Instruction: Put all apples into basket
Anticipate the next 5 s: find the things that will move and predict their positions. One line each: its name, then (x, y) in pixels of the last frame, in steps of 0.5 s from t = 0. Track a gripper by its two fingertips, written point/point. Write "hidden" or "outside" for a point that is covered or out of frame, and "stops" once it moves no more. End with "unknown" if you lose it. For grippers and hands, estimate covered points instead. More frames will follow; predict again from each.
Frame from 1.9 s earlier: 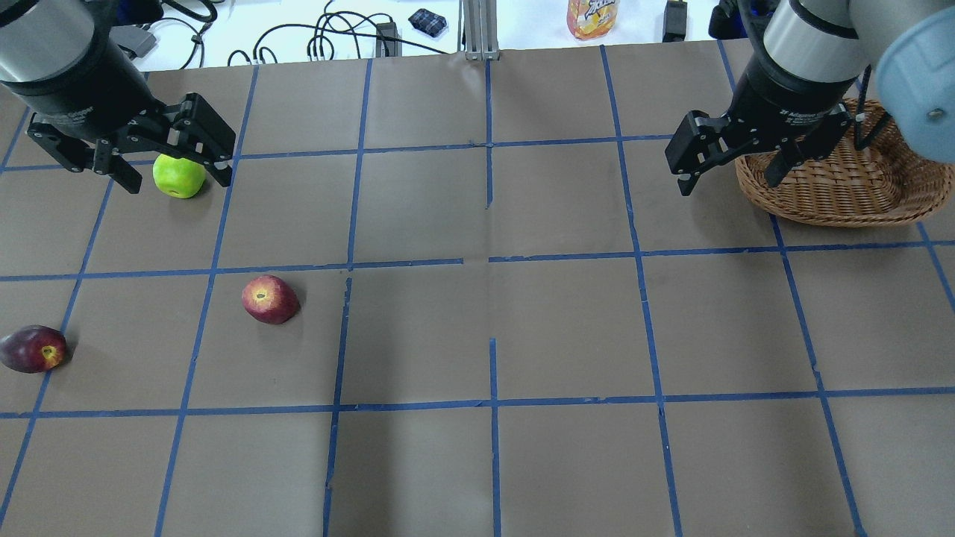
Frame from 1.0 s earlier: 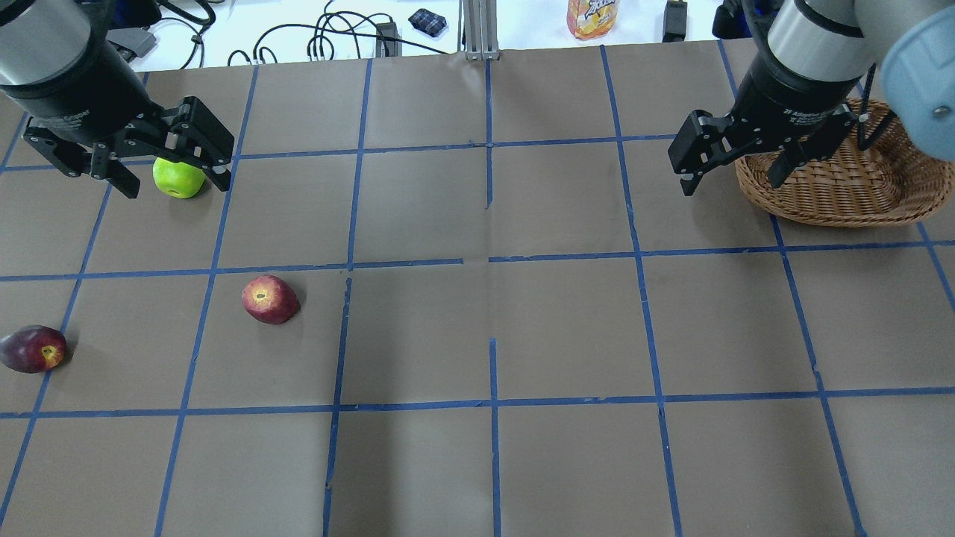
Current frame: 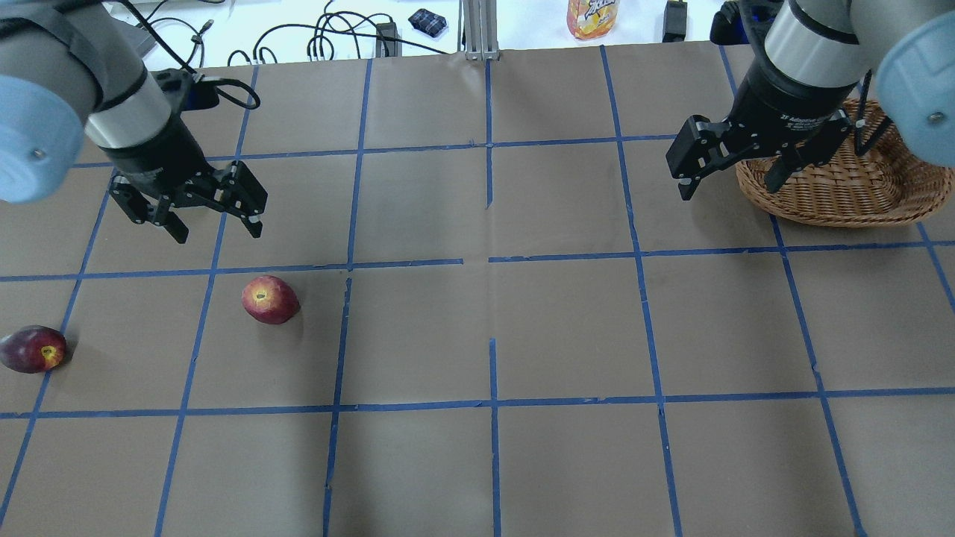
red apple: (270, 300) (270, 300) (270, 300) (270, 301) (272, 300) (290, 291) (381, 228) (458, 224) (485, 235) stops
robot's left gripper: (186, 240)/(256, 235) (221, 281)/(280, 281) (217, 313)/(272, 308) (240, 313)/(291, 306) (247, 299)/(295, 293) (261, 300)/(301, 291) (363, 229)/(404, 214) (446, 225)/(486, 209) (466, 229)/(515, 212) (341, 168)/(396, 151) (79, 207)/(140, 207)
robot's right gripper: (686, 193)/(765, 187) (684, 193)/(763, 187) (683, 193)/(762, 187) (682, 194)/(761, 188) (683, 195)/(762, 189) (684, 196)/(763, 189) (684, 204)/(762, 198) (676, 196)/(750, 189) (669, 192)/(740, 186) (649, 178)/(716, 176) (560, 183)/(620, 184)

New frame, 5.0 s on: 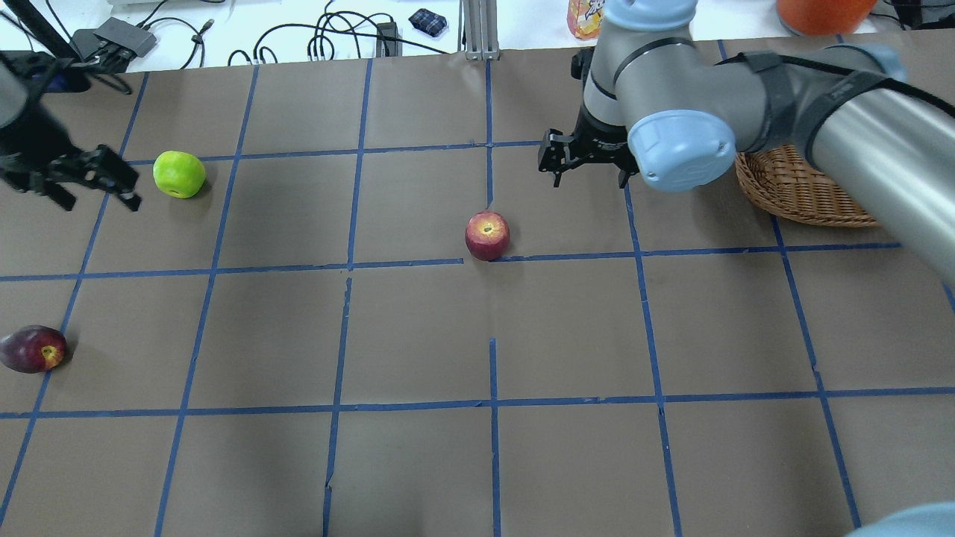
red apple: (486, 236) (486, 236) (486, 236) (486, 236) (517, 220) (596, 180) (688, 143) (836, 142) (915, 158) (901, 159) (887, 160)
dark purple apple: (33, 349) (33, 349) (33, 349) (33, 349) (33, 349) (32, 348) (30, 347) (40, 327) (112, 281) (262, 257) (412, 232)
robot's left gripper: (74, 209)/(135, 209) outside/(1, 302) outside/(14, 340) outside/(33, 355) outside/(33, 354) outside/(36, 355) (1, 348)/(38, 353) outside/(33, 342) (76, 275)/(120, 277) (259, 233)/(307, 227) (390, 236)/(437, 227)
robot's right gripper: (559, 183)/(619, 185) (492, 202)/(547, 205) (470, 218)/(522, 220) (469, 228)/(520, 230) (469, 231)/(510, 233) (506, 186)/(550, 190) (663, 139)/(712, 140) (819, 137)/(871, 133) (894, 160)/(943, 154) (887, 162)/(934, 157) (874, 155)/(932, 150)

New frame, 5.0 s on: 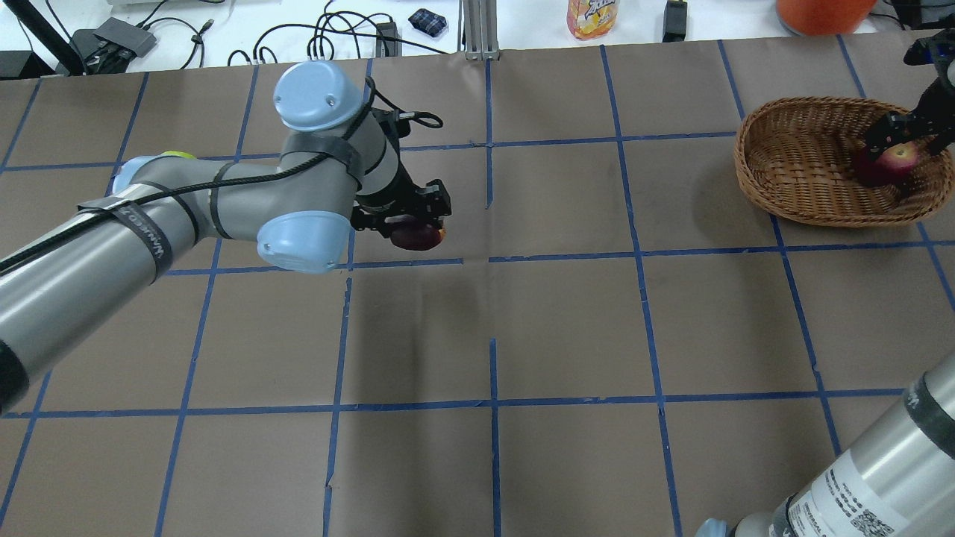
dark purple apple: (415, 231) (471, 251) (531, 256) (529, 277) (538, 291) (537, 284) (539, 302) (523, 322) (519, 328) (530, 307) (548, 274)
green apple: (179, 175) (179, 175) hidden (179, 175) (179, 175) (179, 175) (179, 175) (179, 175) (179, 175) (202, 171) (237, 166)
robot's left gripper: (391, 236)/(439, 228) (441, 252)/(492, 246) (351, 198)/(408, 191) (174, 173)/(232, 170) (105, 195)/(157, 196) (109, 190)/(158, 196) (117, 184)/(165, 190) (135, 183)/(180, 188) (147, 179)/(190, 183) (168, 171)/(209, 175) (170, 164)/(209, 166)
robot's right gripper: (874, 155)/(932, 149) (826, 138)/(885, 132) (723, 139)/(780, 136) (611, 153)/(668, 154) (525, 191)/(582, 197) (510, 245)/(566, 249) (515, 283)/(569, 287) (504, 299)/(558, 304) (498, 314)/(553, 319) (486, 330)/(541, 332) (486, 331)/(534, 332)

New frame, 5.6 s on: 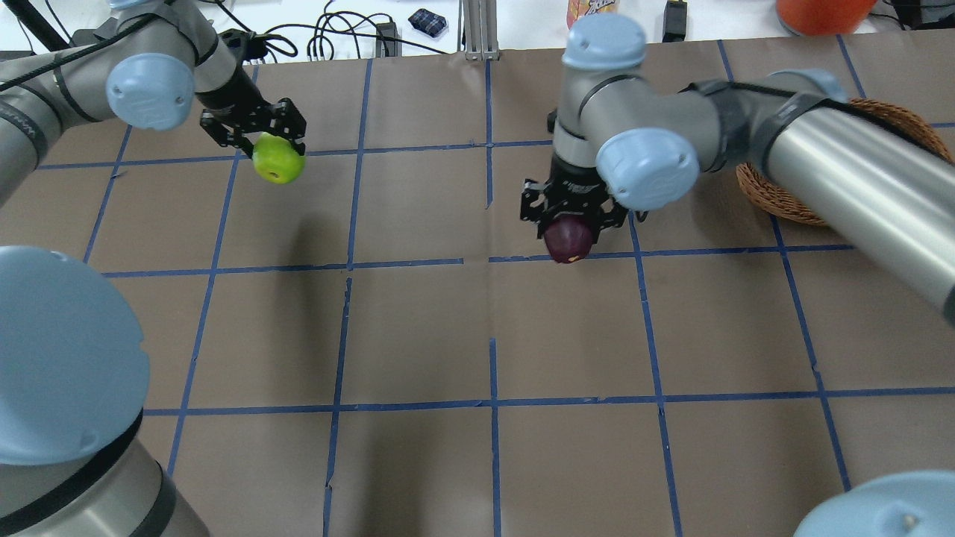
dark purple apple: (567, 237) (719, 162) (815, 133) (838, 145) (850, 159) (852, 168) (853, 178) hidden hidden (867, 183) (867, 183)
green apple: (278, 160) (399, 166) (474, 199) (485, 237) (489, 255) (484, 251) stops
robot's left gripper: (259, 158)/(302, 153) (386, 167)/(431, 157) (453, 203)/(499, 191) (464, 239)/(510, 227) (437, 200)/(491, 184) (304, 148)/(373, 138) (190, 161)/(273, 152) (171, 170)/(253, 161) (172, 153)/(252, 145) (164, 149)/(246, 142) (165, 150)/(247, 142)
robot's right gripper: (540, 240)/(589, 244) (695, 162)/(746, 162) (785, 136)/(834, 132) (813, 149)/(860, 145) (828, 156)/(877, 153) (809, 141)/(867, 137) (676, 136)/(736, 132) (550, 185)/(606, 175) (475, 219)/(527, 209) (453, 235)/(505, 226) (457, 255)/(508, 246)

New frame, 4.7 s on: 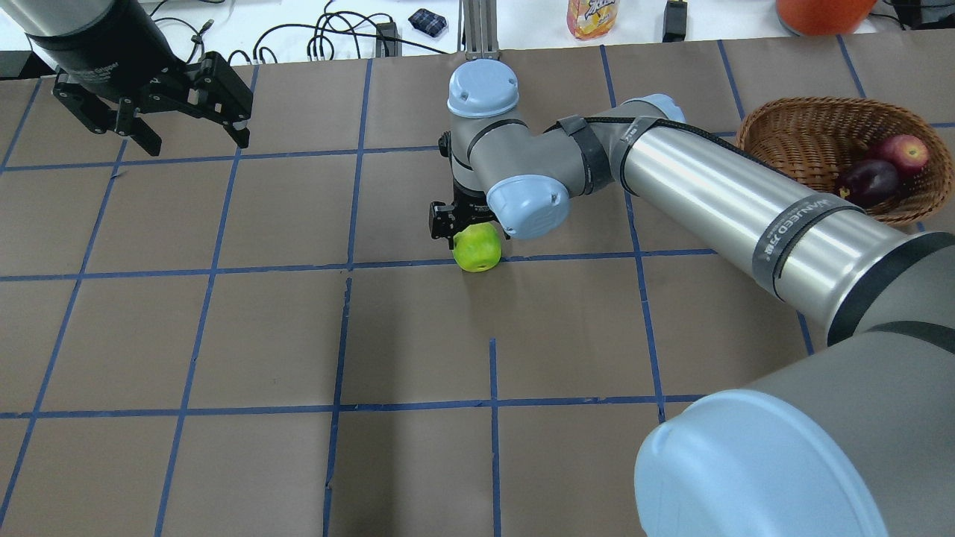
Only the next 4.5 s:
green apple: (477, 246) (482, 242) (535, 196) (670, 133) (778, 130) (805, 152) (809, 182) stops
robot's right gripper: (454, 245)/(506, 236) (456, 251)/(504, 243) (491, 198)/(538, 194) (648, 129)/(698, 127) (755, 129)/(808, 127) (785, 154)/(837, 154) (793, 151)/(854, 151) (782, 132)/(854, 131) (702, 138)/(783, 140) (666, 188)/(747, 191)

